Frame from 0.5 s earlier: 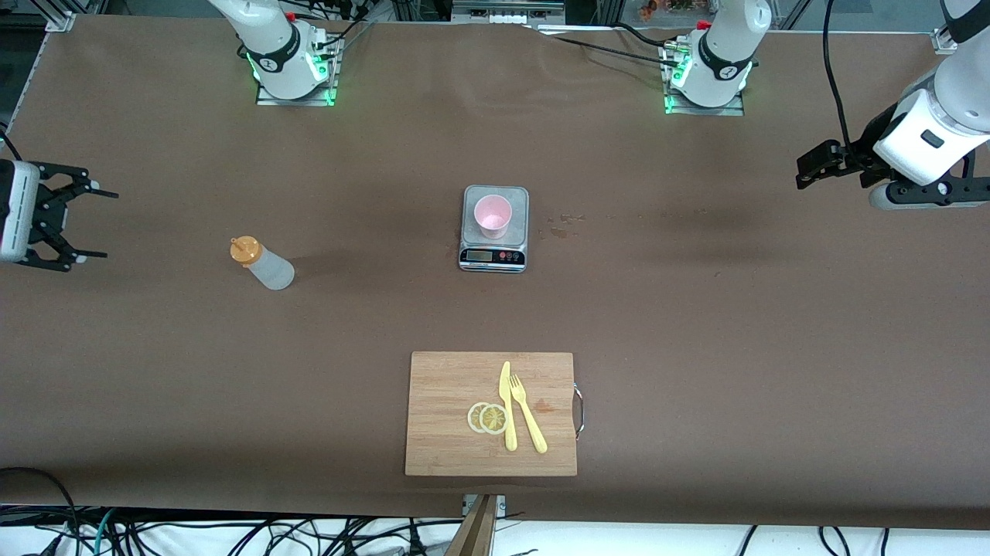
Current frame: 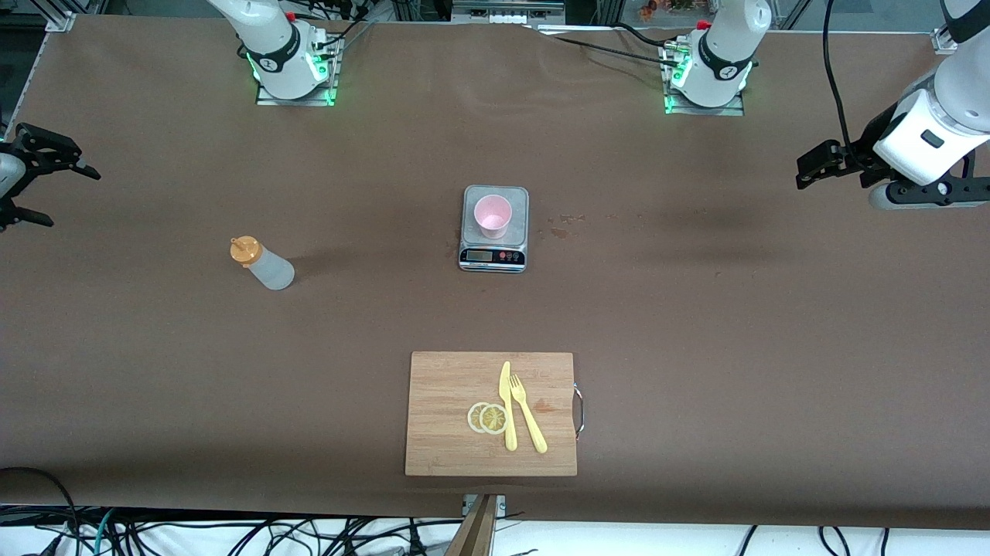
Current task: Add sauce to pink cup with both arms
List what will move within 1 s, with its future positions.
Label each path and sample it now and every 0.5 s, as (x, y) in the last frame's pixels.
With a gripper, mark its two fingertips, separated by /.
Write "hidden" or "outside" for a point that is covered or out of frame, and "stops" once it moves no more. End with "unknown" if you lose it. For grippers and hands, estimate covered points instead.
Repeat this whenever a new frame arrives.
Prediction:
robot's right gripper: (52, 219)/(95, 176) (35, 192)/(99, 171) (59, 187)/(125, 172)

